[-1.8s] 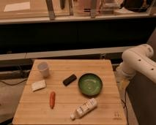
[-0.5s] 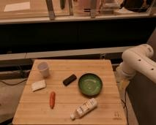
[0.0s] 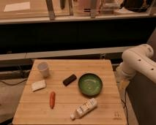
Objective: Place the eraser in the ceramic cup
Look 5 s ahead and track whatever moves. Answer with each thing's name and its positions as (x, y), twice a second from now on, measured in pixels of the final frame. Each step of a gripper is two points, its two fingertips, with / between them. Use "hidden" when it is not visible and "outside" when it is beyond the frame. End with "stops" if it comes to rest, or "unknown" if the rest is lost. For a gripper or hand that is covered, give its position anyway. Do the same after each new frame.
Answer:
robot's right gripper: (121, 90)/(116, 73) (121, 90)/(116, 73) (121, 90)/(116, 73) (121, 90)/(116, 73) (121, 90)/(116, 73) (121, 90)/(116, 73) (116, 88)/(111, 71) (110, 85)/(104, 68) (102, 81)/(96, 65) (100, 79)/(93, 64) (95, 77)/(87, 63)

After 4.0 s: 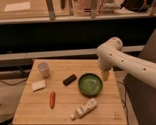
robot's right gripper: (102, 81)/(96, 65) (100, 79)/(93, 64) (95, 77)/(87, 63) (91, 77)/(81, 64) (87, 77)/(77, 65) (85, 77)/(74, 66) (83, 77)/(72, 67) (82, 78)/(70, 69) (81, 79)/(69, 71) (81, 80)/(68, 72) (80, 80)/(67, 74)

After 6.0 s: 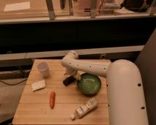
green ceramic bowl: (89, 84) (85, 83) (84, 82) stops
robot's right gripper: (77, 81)/(66, 77) (74, 80)/(69, 78) (77, 81)/(66, 77) (78, 81)/(65, 76) (78, 81)/(65, 76) (77, 80)/(63, 75) (73, 80)/(59, 74) (72, 82)/(59, 75) (70, 84)/(57, 77) stops

